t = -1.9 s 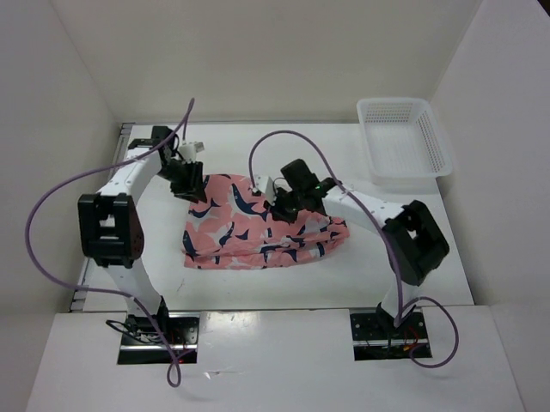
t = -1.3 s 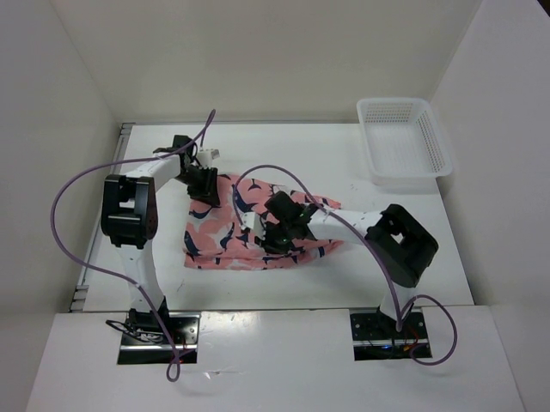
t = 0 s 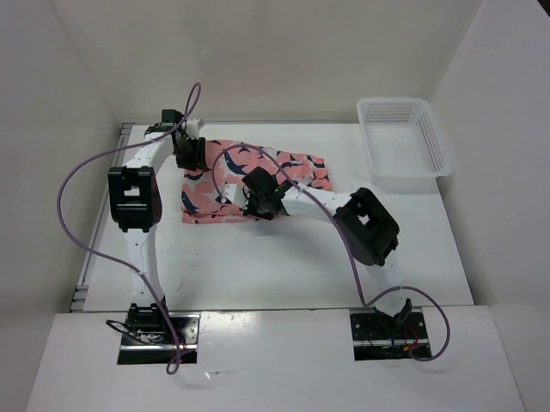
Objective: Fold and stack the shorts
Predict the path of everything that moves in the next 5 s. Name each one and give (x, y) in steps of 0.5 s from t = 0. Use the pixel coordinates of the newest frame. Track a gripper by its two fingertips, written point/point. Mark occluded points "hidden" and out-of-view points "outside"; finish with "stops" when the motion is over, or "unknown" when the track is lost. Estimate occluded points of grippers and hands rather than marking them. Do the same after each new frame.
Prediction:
pink shark-print shorts: (250, 181) (248, 181) (248, 184) (250, 187) (249, 188) (248, 189) (249, 189) (268, 189) (291, 188) (294, 184) (289, 184)
robot's left gripper: (197, 170)/(207, 170) (209, 196)/(218, 197) (197, 219)/(206, 220) (192, 225)/(203, 227) (189, 227)/(200, 229) (188, 228)/(199, 230) (184, 224)/(197, 225) (192, 205)/(206, 206) (236, 210)/(246, 213) (249, 209)/(253, 210) (249, 209)/(254, 210)
robot's right gripper: (260, 212)/(260, 212) (270, 201)/(270, 201) (302, 201)/(302, 201) (300, 181)/(313, 174) (313, 189)/(331, 189) (314, 193)/(320, 193) (319, 190)/(319, 190) (343, 178)/(343, 178) (358, 171)/(358, 171) (330, 160)/(330, 160) (293, 165)/(293, 165)

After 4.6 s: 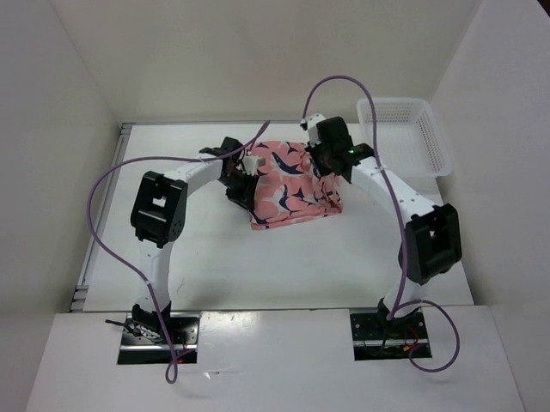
pink shark-print shorts: (294, 184) (289, 185) (284, 185) (279, 186) (278, 186) (277, 186) (272, 182) (272, 182) (273, 181) (273, 191) (272, 204)
robot's left gripper: (249, 209)/(254, 210) (249, 209)/(254, 210) (248, 208)/(253, 209) (233, 202)/(241, 203) (227, 174)/(241, 177) (249, 176)/(266, 183) (241, 177)/(250, 181) (232, 164)/(254, 173) (228, 201)/(249, 209) (241, 215)/(244, 216) (234, 238)/(236, 239)
robot's right gripper: (323, 164)/(323, 164) (288, 166)/(288, 166) (272, 175)/(272, 175) (244, 190)/(255, 180) (257, 189)/(258, 187) (299, 197)/(301, 196) (300, 217)/(302, 214) (289, 204)/(297, 197) (308, 208)/(322, 201) (308, 210)/(308, 210) (310, 230)/(310, 230)

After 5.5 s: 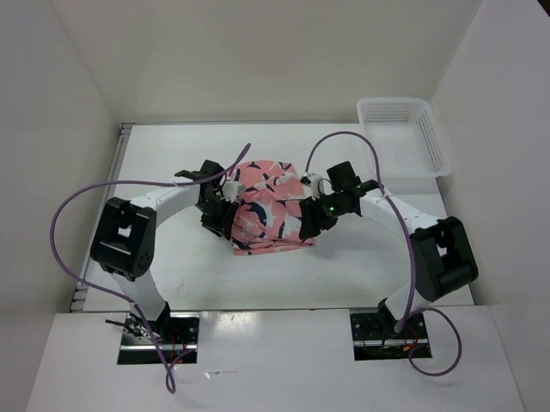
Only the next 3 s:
robot's left gripper: (222, 236)/(230, 238) (188, 205)/(201, 207) (157, 195)/(174, 195) (158, 194)/(175, 193) (153, 193)/(179, 192) (144, 192)/(172, 191) (144, 192)/(172, 191)
robot's right gripper: (300, 237)/(309, 231) (323, 216)/(324, 216) (310, 229)/(310, 229) (299, 237)/(299, 237) (334, 194)/(340, 190) (351, 159)/(368, 147) (359, 166)/(378, 154)

